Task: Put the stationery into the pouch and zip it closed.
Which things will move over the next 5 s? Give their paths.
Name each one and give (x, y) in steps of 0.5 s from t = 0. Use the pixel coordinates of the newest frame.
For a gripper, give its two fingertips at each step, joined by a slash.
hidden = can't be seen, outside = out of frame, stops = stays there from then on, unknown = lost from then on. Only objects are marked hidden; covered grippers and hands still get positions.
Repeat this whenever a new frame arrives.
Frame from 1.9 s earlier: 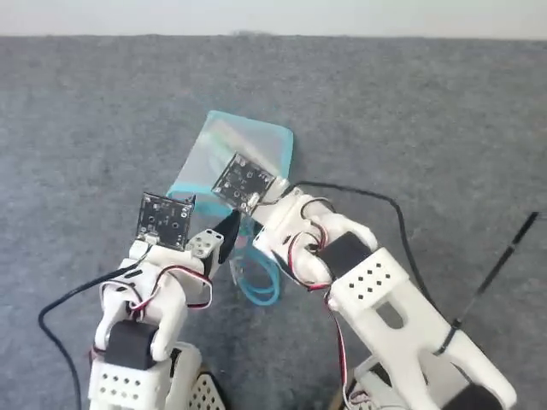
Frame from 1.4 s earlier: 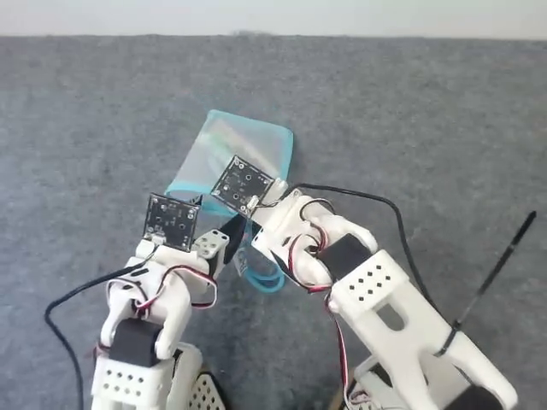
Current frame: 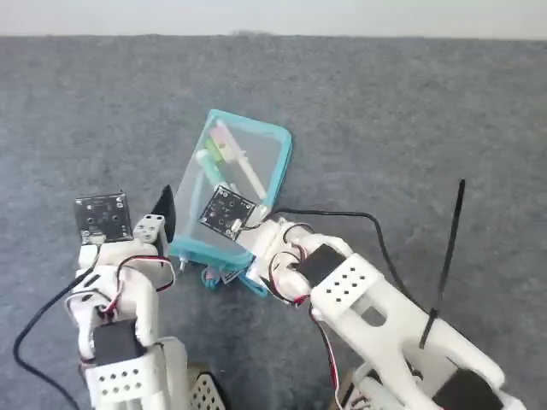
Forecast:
blue mesh zipper pouch: (232, 186) (232, 164) (232, 143) (233, 128) stops
right gripper: (245, 247)/(250, 243) (249, 219)/(255, 214) (253, 190)/(260, 185) (261, 174)/(279, 160) (249, 215)/(269, 199) (256, 245)/(277, 230) (255, 242)/(273, 229) (259, 246)/(271, 236) (272, 251)/(280, 244) (300, 257)/(306, 252) (289, 249)/(296, 243)

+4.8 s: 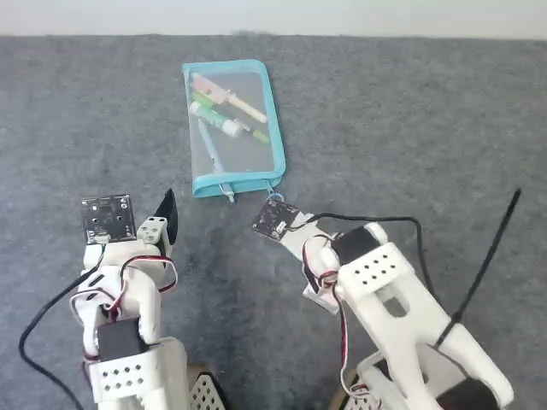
right gripper: (303, 261)/(310, 255) (268, 231)/(274, 225) (246, 214)/(252, 209) (232, 220)/(238, 215) (245, 195)/(252, 190) (255, 195)/(266, 187) (265, 200)/(280, 189) (275, 205)/(294, 192) (276, 206)/(294, 193) (276, 209)/(295, 197) (273, 214)/(292, 200)

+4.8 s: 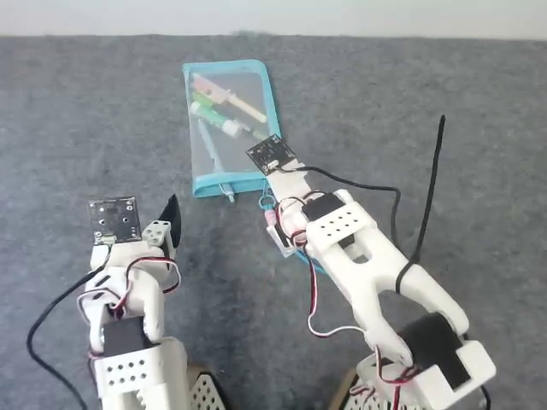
blue mesh zipper pouch: (233, 128) (233, 128) (233, 128) (233, 128) (233, 130) (244, 144) (257, 161) (261, 168) (264, 176) (269, 188) (252, 180)
left gripper: (128, 198)/(175, 193) (121, 199)/(167, 193) (114, 201)/(159, 193) (108, 201)/(154, 193) (112, 200)/(157, 193) (126, 197)/(178, 196) (140, 191)/(202, 194) (144, 186)/(210, 189) (157, 187)/(210, 196) (180, 191)/(210, 208) (174, 191)/(182, 197)
right gripper: (276, 214)/(294, 201) (268, 214)/(289, 199) (261, 214)/(283, 198) (256, 212)/(278, 197) (263, 205)/(274, 197) (278, 200)/(285, 195) (289, 201)/(296, 196) (290, 212)/(298, 207) (286, 225)/(293, 219) (279, 237)/(286, 231) (245, 260)/(249, 252)

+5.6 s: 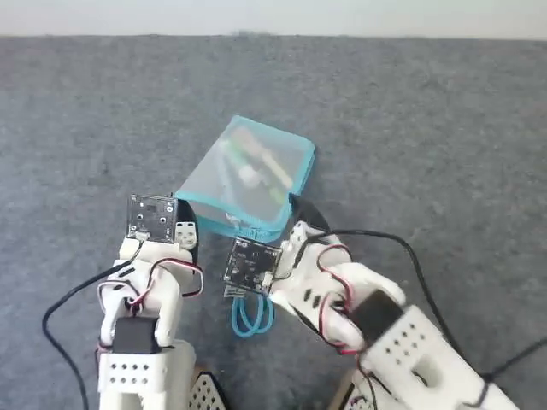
blue mesh zipper pouch: (248, 179) (243, 171) (238, 164) (233, 156) (235, 159) (238, 162) (241, 167) (244, 171) (248, 170) (260, 162) (269, 158)
left gripper: (172, 192)/(178, 196) (162, 196)/(186, 197) (153, 199)/(194, 198) (144, 202)/(202, 199) (181, 206)/(231, 214) (219, 209)/(261, 229) (214, 210)/(244, 225) (210, 210)/(228, 222) (200, 209)/(208, 216) (169, 204)/(176, 207) (154, 202)/(161, 204)
right gripper: (254, 246)/(290, 193) (254, 227)/(280, 190) (254, 208)/(271, 186) (254, 190)/(262, 183) (259, 187)/(265, 181) (263, 184)/(269, 179) (262, 195)/(268, 190) (260, 206)/(266, 201) (264, 210)/(270, 205) (285, 200)/(291, 194) (301, 194)/(306, 189)

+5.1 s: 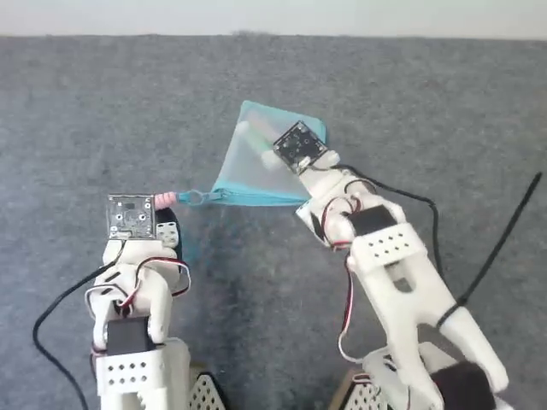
blue mesh zipper pouch: (270, 157) (301, 145) (335, 143) (337, 148) (336, 154) stops
left gripper: (151, 202)/(159, 204) (190, 205)/(205, 211) (192, 207)/(234, 220) (185, 206)/(230, 216) (156, 201)/(212, 202) (155, 200)/(210, 194) (158, 191)/(214, 187) (159, 189)/(214, 184) (135, 187)/(191, 173) (138, 187)/(193, 173) (141, 186)/(195, 173)
right gripper: (303, 193)/(309, 188) (328, 184)/(334, 180) (333, 191)/(341, 187) (336, 195)/(348, 189) (339, 199)/(350, 194) (343, 204)/(350, 201) (346, 205)/(352, 203) (346, 202)/(352, 201) (328, 219)/(334, 216) (330, 226)/(336, 225) (328, 223)/(334, 220)

